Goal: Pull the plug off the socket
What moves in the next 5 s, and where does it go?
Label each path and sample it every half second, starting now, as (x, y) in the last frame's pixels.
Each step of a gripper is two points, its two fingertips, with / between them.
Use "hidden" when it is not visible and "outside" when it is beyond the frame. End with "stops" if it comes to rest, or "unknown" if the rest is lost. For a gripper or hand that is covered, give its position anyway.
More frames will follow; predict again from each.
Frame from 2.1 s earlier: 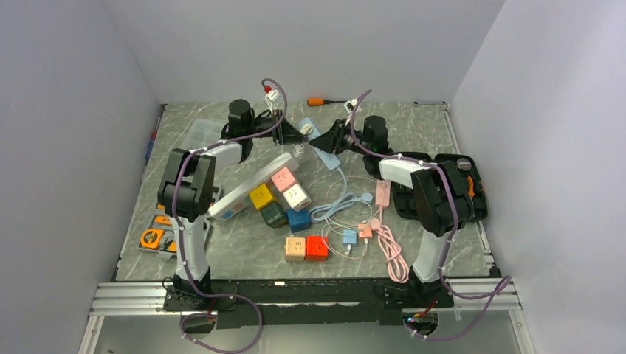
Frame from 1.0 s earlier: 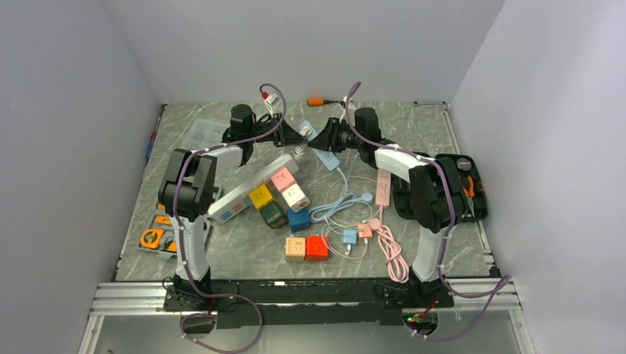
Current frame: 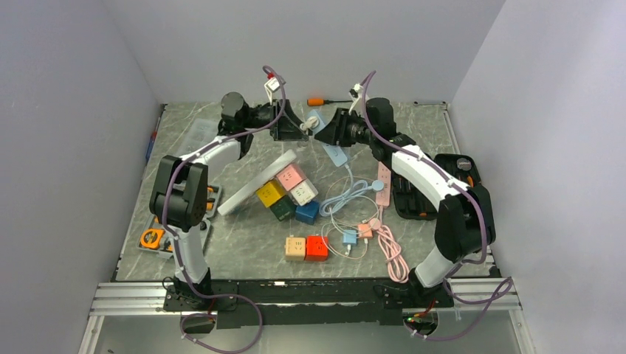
light blue power strip: (328, 139) (342, 158) (346, 167) (345, 164) (348, 158) (349, 151) (343, 149) (340, 151) (338, 155) (337, 158) (354, 166)
long white power strip: (258, 183) (271, 178) (272, 177) (270, 177) (272, 174) (275, 169) (272, 170) (270, 170) (267, 171) (264, 173) (260, 176)
white plug with bundled cord: (310, 128) (325, 148) (328, 156) (326, 152) (329, 147) (330, 140) (326, 136) (322, 137) hidden hidden hidden
yellow cube socket: (269, 194) (277, 186) (276, 185) (274, 187) (277, 185) (282, 182) (279, 182) (276, 184) (273, 185) (269, 186) (266, 188)
pink cube socket: (291, 177) (302, 178) (302, 180) (300, 180) (303, 178) (306, 173) (303, 173) (300, 175) (297, 176) (294, 177) (292, 180)
blue cube socket: (307, 211) (302, 216) (298, 221) (299, 224) stops
light blue coiled cable: (348, 198) (345, 215) (344, 222) (346, 220) (349, 216) (350, 210) (347, 209) (344, 212) (341, 214) (338, 216) (337, 218)
robot's left gripper: (313, 134)/(309, 138) (315, 118)/(308, 128) (309, 84)/(301, 107) (275, 56)/(293, 79) (286, 116)/(300, 135) (293, 110)/(304, 133) (313, 132)/(322, 157) (320, 136)/(324, 151) (322, 138)/(325, 153) (318, 142)/(319, 146) (315, 146)/(315, 151)
robot's right gripper: (318, 137)/(325, 137) (329, 146)/(336, 146) (334, 167)/(341, 168) (334, 166)/(341, 166) (340, 150)/(348, 150) (341, 150)/(349, 149) (333, 147)/(341, 147) (330, 151)/(338, 150) (328, 155)/(336, 154) (327, 157)/(335, 156) (347, 165)/(355, 165)

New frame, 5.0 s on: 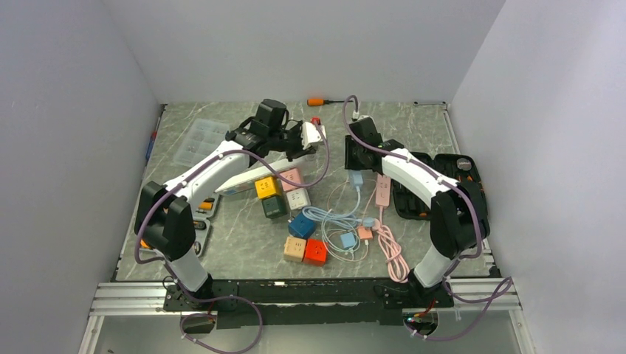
light blue power strip: (354, 166) (361, 173) (362, 178) stops
white plug with bundled cord: hidden hidden (310, 166) (311, 166) (311, 166) (312, 166) hidden hidden hidden (315, 156) (312, 153)
robot's left gripper: (315, 146)/(315, 151) (311, 154)/(312, 157) (311, 148)/(316, 168) (279, 117)/(290, 140) (216, 130)/(237, 147) (191, 160)/(215, 173) (209, 166)/(228, 181) (225, 174)/(239, 191) (235, 189)/(244, 201) (240, 199)/(245, 205) (239, 183)/(245, 188)
robot's right gripper: (347, 165)/(355, 165) (354, 173)/(364, 174) (348, 159)/(369, 163) (345, 151)/(370, 157) (308, 131)/(334, 135) (291, 163)/(314, 170) (284, 166)/(312, 164) (294, 172)/(323, 167) (301, 185)/(324, 181) (281, 192)/(302, 186) (263, 195)/(284, 186)

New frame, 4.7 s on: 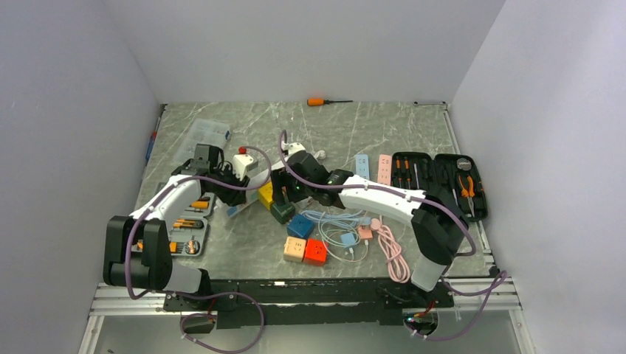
long white power strip: (262, 185) (261, 177) (261, 177) (261, 177) (261, 177) (261, 177) (246, 166) (247, 166) (248, 167) (249, 166) (256, 167)
white plug with bundled cord: (315, 156) (309, 151) (309, 151) (309, 152) (309, 153) (310, 155) (291, 137) (292, 138) (294, 140) (296, 141) hidden
dark green cube socket: (283, 211) (281, 202) (280, 203) (280, 203) (281, 204) (282, 204) (289, 209) (279, 213) (275, 216) stops
pink cube socket: hidden hidden hidden hidden hidden hidden (275, 160) (280, 159) (281, 160) hidden (286, 169)
robot's left gripper: (240, 195)/(245, 200) (239, 184)/(244, 189) (238, 184)/(243, 189) (238, 185)/(244, 190) (239, 186)/(244, 191) (239, 185)/(244, 190) (232, 172)/(238, 178) stops
robot's right gripper: (273, 198)/(293, 190) (260, 196)/(280, 185) (260, 192)/(280, 180) (259, 190)/(278, 178) (259, 195)/(274, 186) (259, 195)/(273, 188) (268, 198)/(282, 191) (260, 199)/(275, 193) (251, 210)/(274, 202) (253, 195)/(277, 184) (280, 176)/(304, 167)

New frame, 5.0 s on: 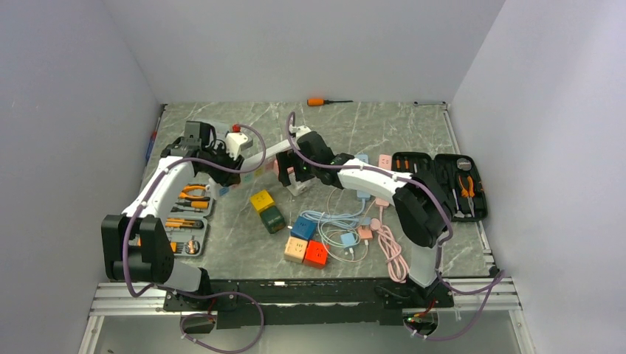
long white power strip: (256, 167) (260, 174) (261, 177) (270, 171) (276, 162) (282, 153) stops
white plug with bundled cord: hidden hidden hidden (326, 153) (329, 143) (332, 134) stops
pink cube socket: (286, 169) (292, 175) (294, 178) (298, 176) hidden hidden hidden (296, 176) hidden hidden hidden
white cube socket: (299, 185) (303, 192) (305, 195) (310, 194) (315, 199) (318, 202) (310, 197) (305, 193) hidden hidden hidden
robot's left gripper: (235, 175)/(240, 181) (241, 181)/(245, 187) (241, 181)/(246, 187) (247, 176)/(252, 183) (247, 162)/(252, 168) (264, 158)/(268, 164) (263, 165)/(270, 176) (247, 154)/(261, 171) (213, 157)/(229, 175) (214, 180)/(228, 203) (214, 187)/(228, 212)
robot's right gripper: (280, 178)/(303, 170) (279, 181)/(302, 171) (283, 183)/(297, 177) (291, 184)/(306, 179) (298, 193)/(314, 187) (298, 190)/(314, 185) (292, 186)/(307, 182) (287, 183)/(304, 177) (279, 176)/(304, 166) (257, 212)/(280, 195) (266, 227)/(287, 211)

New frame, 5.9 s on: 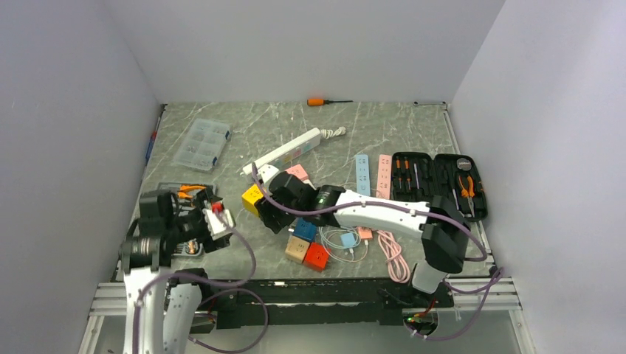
yellow cube socket: (255, 199) (247, 195) (240, 198) (234, 201) (229, 203) (229, 202) (233, 201) (224, 195) (233, 199) hidden hidden
dark green cube socket: (273, 215) (267, 207) (261, 209) (255, 211) (251, 214) (250, 214) (254, 214) (280, 220) (314, 186) (344, 184) (343, 184)
robot's left gripper: (223, 199)/(233, 231) (224, 190)/(230, 216) (230, 188)/(235, 207) (232, 184)/(236, 204) (237, 194)/(237, 211) (237, 195)/(237, 209) (241, 192)/(240, 207) (229, 189)/(225, 205) (244, 197)/(236, 212) (255, 208)/(250, 227) (247, 218)/(245, 237)
robot's right gripper: (267, 222)/(280, 210) (258, 215)/(269, 203) (253, 219)/(264, 205) (246, 227)/(257, 211) (243, 229)/(254, 213) (243, 229)/(254, 213) (248, 227)/(258, 212) (274, 238)/(285, 223) (308, 194)/(324, 186) (339, 188)/(355, 185) (333, 186)/(353, 185)

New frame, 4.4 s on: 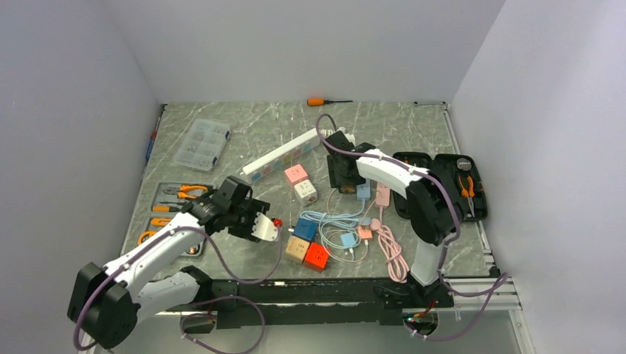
pink cube socket: (296, 176) (296, 176) (296, 176) (296, 176) (295, 175) (294, 175) (284, 167) (263, 174) (247, 194) (246, 200) (250, 198)
white cube socket: (305, 193) (305, 193) (305, 193) hidden hidden hidden (292, 170) hidden hidden hidden hidden
robot's left gripper: (255, 208)/(250, 226) (247, 218)/(245, 237) (249, 216)/(249, 235) (246, 214)/(247, 243) (229, 185)/(236, 216) (220, 168)/(231, 200) (219, 174)/(227, 205) (236, 187)/(236, 209) (241, 182)/(239, 200) stops
robot's right gripper: (338, 186)/(355, 184) (335, 185)/(351, 184) (331, 176)/(358, 174) (298, 185)/(325, 176) (295, 196)/(319, 185) (297, 200)/(311, 193) (290, 193)/(305, 185) (270, 201)/(283, 191) (257, 220)/(268, 206) (251, 227)/(262, 212) (251, 226)/(262, 211)

